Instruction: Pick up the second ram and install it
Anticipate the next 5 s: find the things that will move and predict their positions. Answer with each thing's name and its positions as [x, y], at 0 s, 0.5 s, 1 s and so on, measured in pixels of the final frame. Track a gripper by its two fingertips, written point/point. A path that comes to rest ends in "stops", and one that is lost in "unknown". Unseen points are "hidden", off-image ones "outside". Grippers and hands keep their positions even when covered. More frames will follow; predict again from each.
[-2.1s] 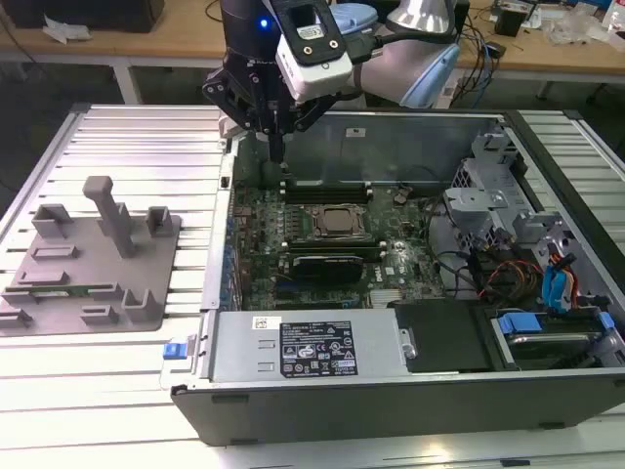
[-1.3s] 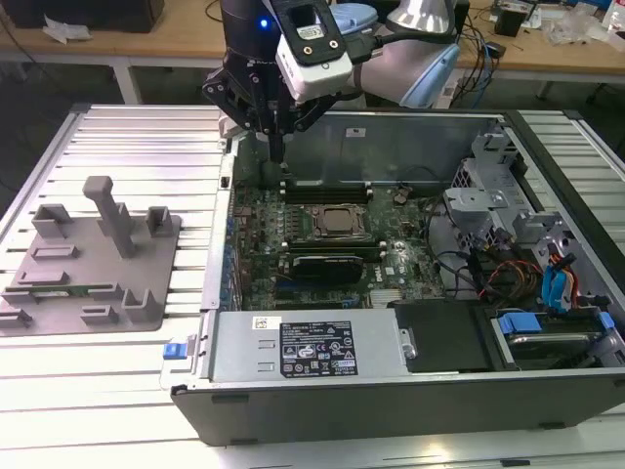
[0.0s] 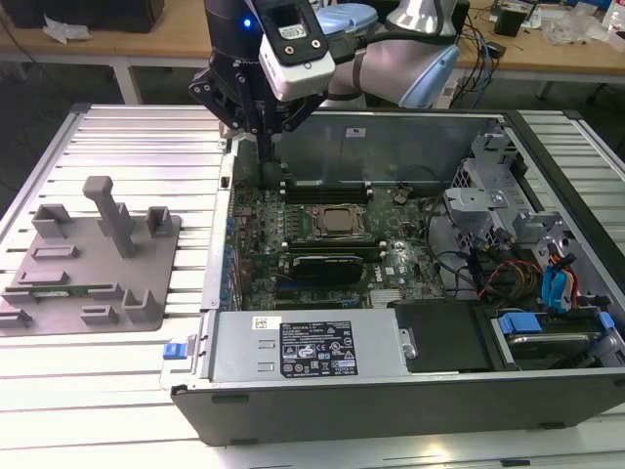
gripper: [264, 175]/[264, 175] [260, 175]/[260, 175] [256, 175]/[256, 175] [251, 175]/[251, 175] [246, 175]/[246, 175] [243, 175]/[243, 175] [238, 175]/[238, 175] [233, 175]/[233, 175] [229, 175]/[229, 175] [227, 175]/[227, 175] [220, 175]/[220, 175]

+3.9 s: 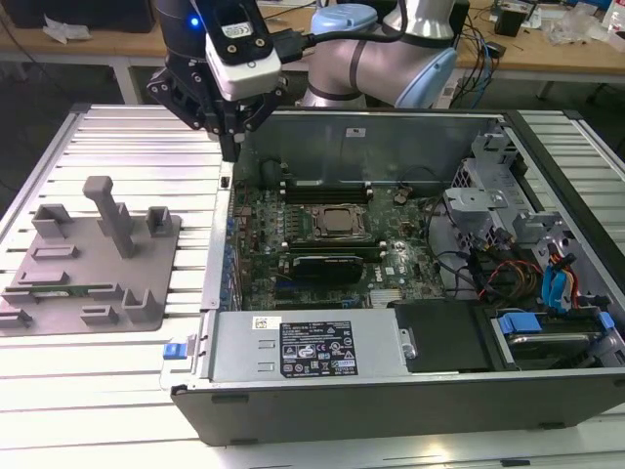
gripper: [230, 175]/[230, 175] [227, 175]/[227, 175] [222, 175]/[222, 175] [213, 175]/[213, 175] [205, 175]/[205, 175] [195, 175]/[195, 175] [185, 176]/[185, 176] [174, 176]/[174, 176] [159, 176]/[159, 176] [146, 176]/[146, 176] [134, 177]/[134, 177]

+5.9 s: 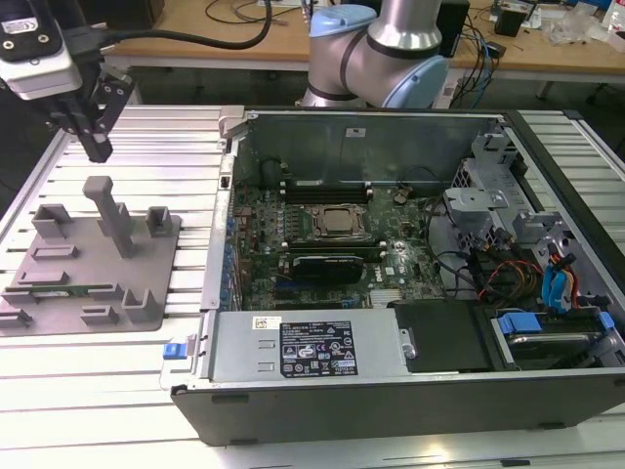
gripper: [102, 177]/[102, 177] [83, 178]/[83, 178] [75, 178]/[75, 178] [68, 178]/[68, 178] [59, 179]/[59, 179] [55, 184]/[55, 184] [52, 197]/[52, 197] [47, 202]/[47, 202] [40, 204]/[40, 204] [33, 206]/[33, 206] [23, 209]/[23, 209]

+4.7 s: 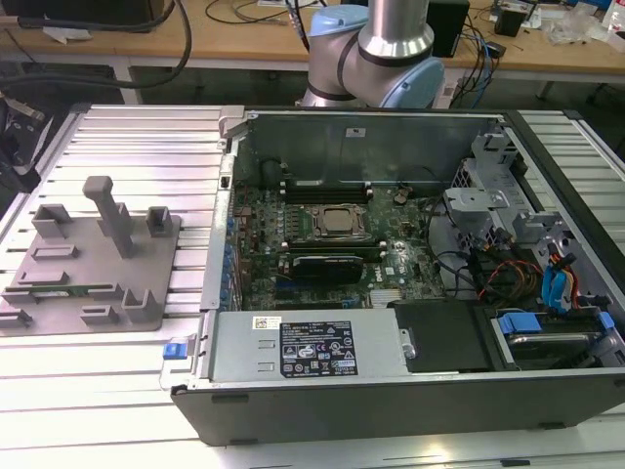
gripper: [29, 207]/[29, 207] [20, 214]/[20, 214] [16, 221]/[16, 221] [15, 227]/[15, 227] stops

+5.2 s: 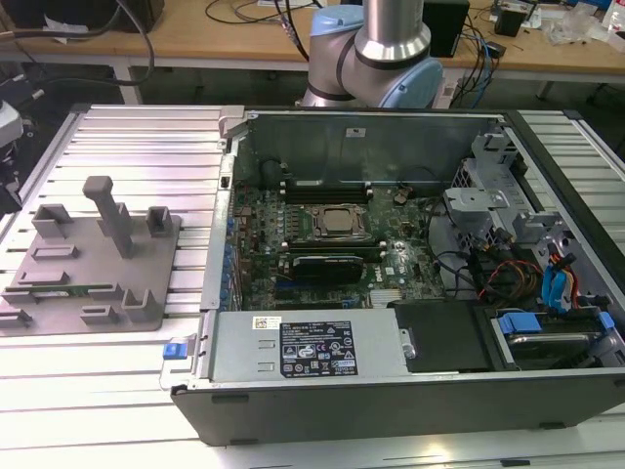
gripper: [11, 228]/[11, 228] [10, 228]/[10, 228] [9, 229]/[9, 229] [8, 230]/[8, 230] [8, 232]/[8, 232] [8, 234]/[8, 234] [9, 238]/[9, 238] [10, 242]/[10, 242] [10, 243]/[10, 243] [14, 253]/[14, 253] [16, 261]/[16, 261]

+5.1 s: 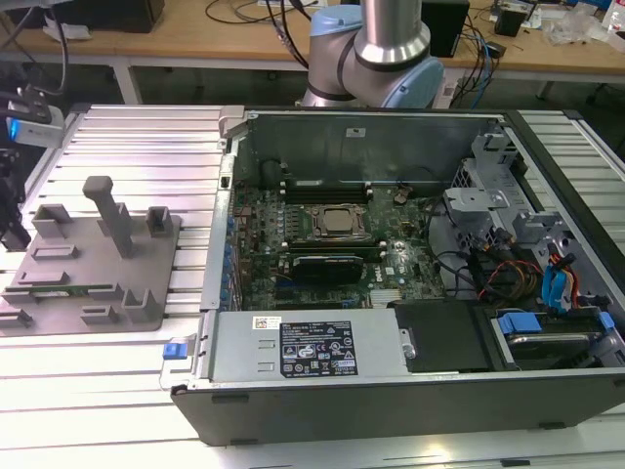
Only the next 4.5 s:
gripper: [16, 263]/[16, 263] [20, 273]/[20, 273] [23, 278]/[23, 278] [26, 282]/[26, 282] [31, 289]/[31, 289] [37, 296]/[37, 296] [40, 300]/[40, 300] [41, 302]/[41, 302] [43, 298]/[39, 308] [45, 297]/[40, 310]

